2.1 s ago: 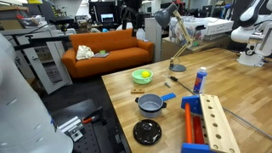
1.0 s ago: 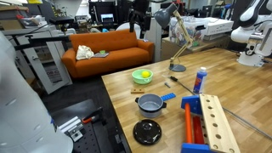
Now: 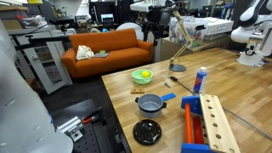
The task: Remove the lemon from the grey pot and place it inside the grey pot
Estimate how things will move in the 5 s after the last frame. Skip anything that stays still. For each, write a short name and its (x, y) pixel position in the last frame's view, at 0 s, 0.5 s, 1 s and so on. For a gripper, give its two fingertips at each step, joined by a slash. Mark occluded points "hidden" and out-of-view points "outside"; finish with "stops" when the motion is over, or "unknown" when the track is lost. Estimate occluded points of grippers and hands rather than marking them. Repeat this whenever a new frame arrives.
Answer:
gripper: (155, 46)/(146, 42) (155, 47)/(146, 43) (151, 50)/(145, 45) (151, 50)/(146, 45) (150, 54)/(147, 50) (151, 58)/(149, 54) (151, 57)/(149, 54) (150, 65)/(148, 61) (149, 67)/(147, 63) (149, 67)/(147, 64) (149, 71)/(147, 67)

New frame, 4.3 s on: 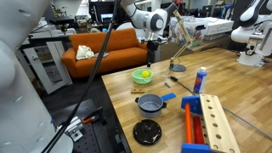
gripper: (149, 67)/(147, 64) (149, 70)/(147, 66) (149, 70)/(147, 67) (148, 71)/(146, 67) (147, 72)/(145, 68) (147, 73)/(145, 69) (147, 74)/(145, 70) (147, 74)/(145, 70) (147, 75)/(145, 72) stops

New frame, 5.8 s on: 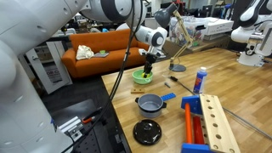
yellow lemon: (146, 75) (147, 73) (150, 65) (154, 67) (150, 69) (150, 69) (155, 77) (154, 82) (150, 85) (147, 92) (149, 100)
gripper: (145, 78)/(144, 75) (146, 76)/(145, 73) (149, 67)/(148, 65) (152, 69)/(152, 67) (147, 70)/(149, 68) (147, 71)/(149, 68) (153, 78)/(156, 76) (148, 86)/(154, 85) (145, 86)/(152, 85) (142, 93)/(150, 92) (144, 100)/(153, 100)

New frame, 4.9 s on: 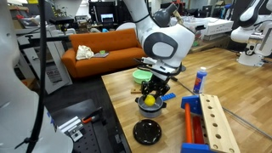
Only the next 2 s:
yellow lemon: (150, 100) (146, 103) (144, 106) stops
gripper: (144, 100)/(153, 100) (140, 96)/(154, 97) (140, 89)/(155, 89) (132, 77)/(147, 76) (127, 77)/(142, 75)

